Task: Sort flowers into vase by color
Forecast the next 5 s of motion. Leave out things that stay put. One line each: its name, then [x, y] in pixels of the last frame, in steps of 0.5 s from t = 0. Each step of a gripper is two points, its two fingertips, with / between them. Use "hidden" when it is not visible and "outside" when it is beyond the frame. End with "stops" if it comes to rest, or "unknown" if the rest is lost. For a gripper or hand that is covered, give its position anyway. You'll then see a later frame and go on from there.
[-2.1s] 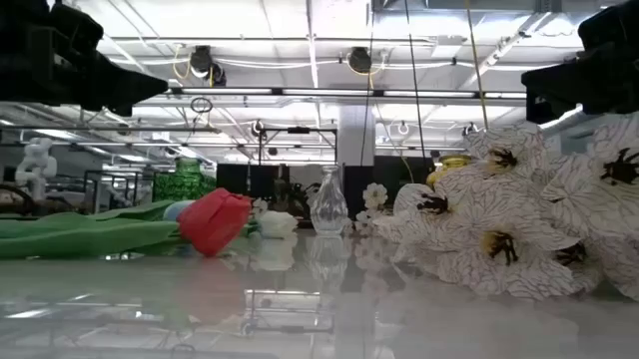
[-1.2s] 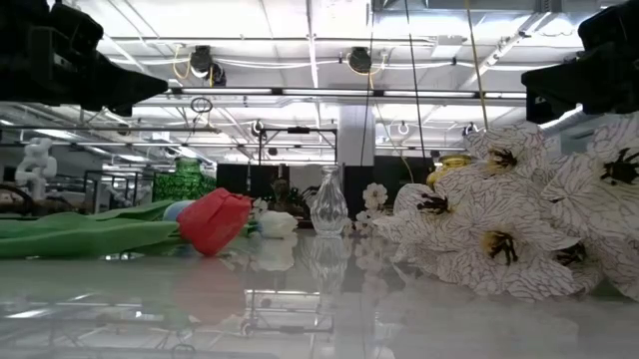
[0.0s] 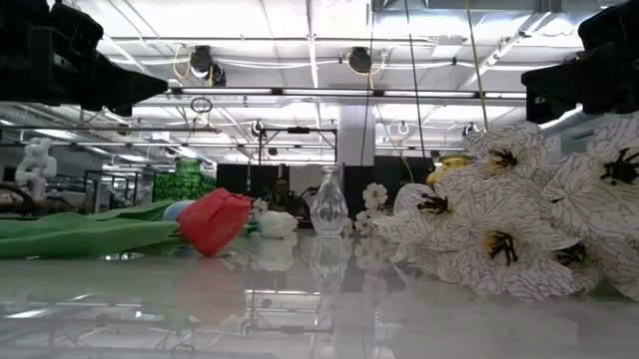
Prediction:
robot's right gripper: [523, 79]/[523, 79] [523, 79]/[523, 79] [523, 79]/[523, 79] [523, 79]/[523, 79] [523, 79]/[523, 79] [523, 79]/[523, 79] [522, 79]/[522, 79] [520, 64]/[520, 64] outside outside outside/[392, 7]

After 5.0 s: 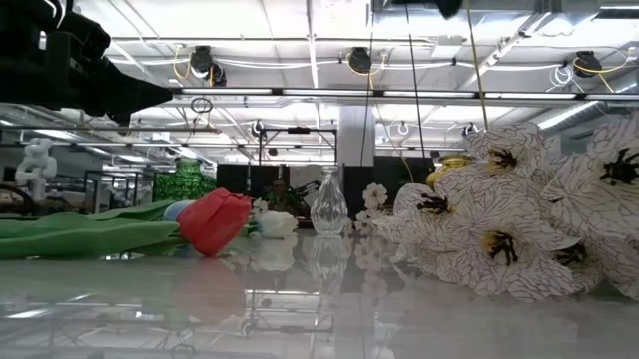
small white flower sprig: [218, 217] [218, 217] [218, 217] [218, 217] [218, 217] [218, 217] [218, 217] [219, 217] [223, 202] [234, 127] [260, 40]
robot's left gripper: [171, 100]/[170, 99] [173, 123]/[172, 122] [181, 86]/[181, 85] [211, 11]/[213, 1] [209, 100]/[214, 100] [174, 170]/[178, 171] [164, 203]/[171, 205] [161, 232]/[166, 235] [167, 226]/[168, 226] [202, 134]/[203, 133] [252, 34]/[252, 33]
robot's right gripper: outside/[392, 7] [385, 58]/[387, 69] [391, 88]/[395, 95] [390, 89]/[394, 95] [387, 84]/[391, 90] [385, 82]/[388, 88] [386, 83]/[389, 88] [386, 83]/[389, 88] [386, 83]/[389, 88] [385, 82]/[389, 87] [335, 19]/[340, 37]

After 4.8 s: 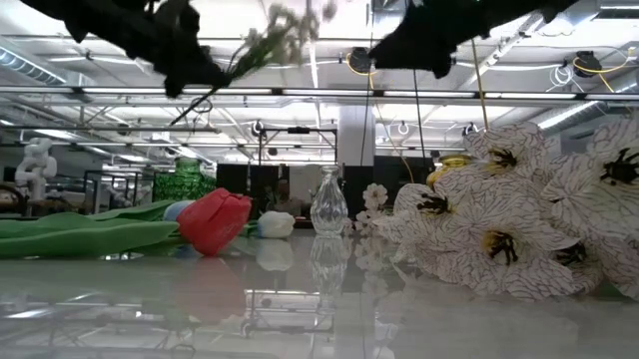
small white flower sprig: [258, 57] [264, 14] [268, 20] [268, 23] [306, 28] [352, 32] [371, 43] [356, 55] stops
robot's left gripper: [231, 78]/[231, 76] [267, 14]/[267, 12] [272, 24]/[272, 23] [272, 29]/[272, 26] [269, 46]/[269, 33] [265, 59]/[268, 45] [287, 44]/[290, 26] [323, 49]/[333, 20] [346, 37]/[355, 2] [349, 44]/[357, 14] [361, 34]/[365, 12]
robot's right gripper: [368, 55]/[373, 65] outside/[310, 21] outside/[277, 5] outside [293, 3]/[293, 3] [370, 11]/[370, 12] [359, 47]/[359, 48] [345, 49]/[345, 50] stops

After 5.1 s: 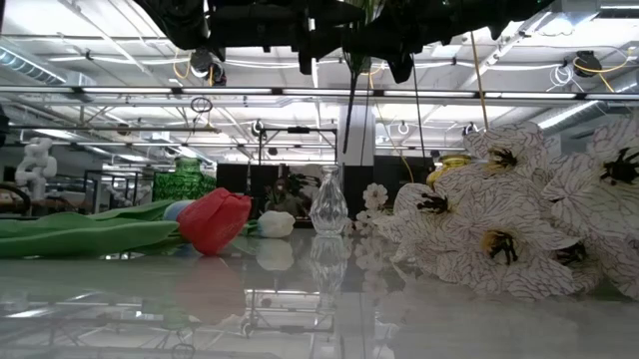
small white flower sprig: [355, 56] [351, 48] [343, 39] [326, 37] [321, 62] [320, 71] [329, 96] [329, 116] [326, 142] stops
robot's left gripper: [361, 29]/[364, 13] [361, 19]/[361, 18] outside [319, 17]/[319, 16] [321, 44]/[322, 43] [318, 52]/[319, 51] [329, 77]/[330, 76] [329, 94]/[330, 93] [322, 108]/[330, 101] [318, 115]/[327, 108] [307, 111]/[322, 97]
robot's right gripper: [345, 46]/[345, 47] [344, 45]/[345, 53] [356, 27]/[359, 50] [371, 54]/[377, 72] [371, 53]/[376, 70] [371, 54]/[376, 70] [377, 65]/[382, 81] [378, 67]/[383, 83] [379, 68]/[384, 84] [387, 80]/[391, 94] [390, 84]/[394, 97]

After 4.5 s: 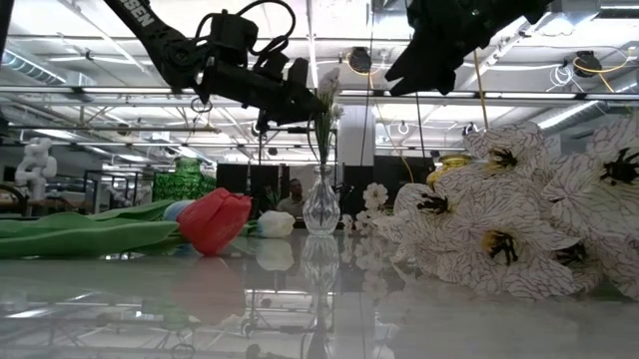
small white flower sprig: [411, 213] [411, 213] [411, 213] [411, 213] [411, 213] [410, 198] [404, 131] [388, 35] [356, 23] [351, 28] [346, 34]
robot's left gripper: [318, 115]/[327, 108] [308, 111]/[323, 97] [272, 113]/[284, 100] [257, 132]/[267, 120] [260, 129]/[269, 116] [262, 127]/[271, 114] [266, 123]/[275, 110] [273, 44]/[279, 15] outside outside outside
robot's right gripper: [386, 79]/[390, 93] [389, 83]/[393, 96] [409, 109]/[411, 119] [431, 180]/[428, 179] [427, 230]/[421, 225] [420, 231]/[419, 229] [400, 124]/[400, 124] outside outside outside outside

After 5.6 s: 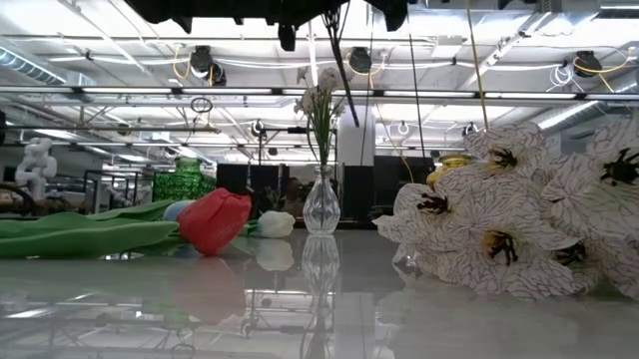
small white flower sprig: [336, 42] [290, 37] [281, 41] [291, 62] [296, 75] [298, 81] [300, 90] [302, 100] [304, 110] [302, 117] [297, 122]
robot's left gripper: outside outside outside [297, 43]/[297, 43] [296, 54]/[297, 53] [300, 63]/[301, 63] [302, 79]/[304, 77] [304, 85]/[308, 81] [299, 104]/[311, 92] [287, 103]/[300, 88] [278, 117]/[292, 104]
robot's right gripper: outside [367, 3]/[369, 19] [368, 8]/[370, 22] [367, 4]/[370, 18] [366, 9]/[368, 24] [364, 12]/[367, 27] [364, 12]/[367, 27] [364, 12]/[367, 27] [365, 16]/[368, 30] stops

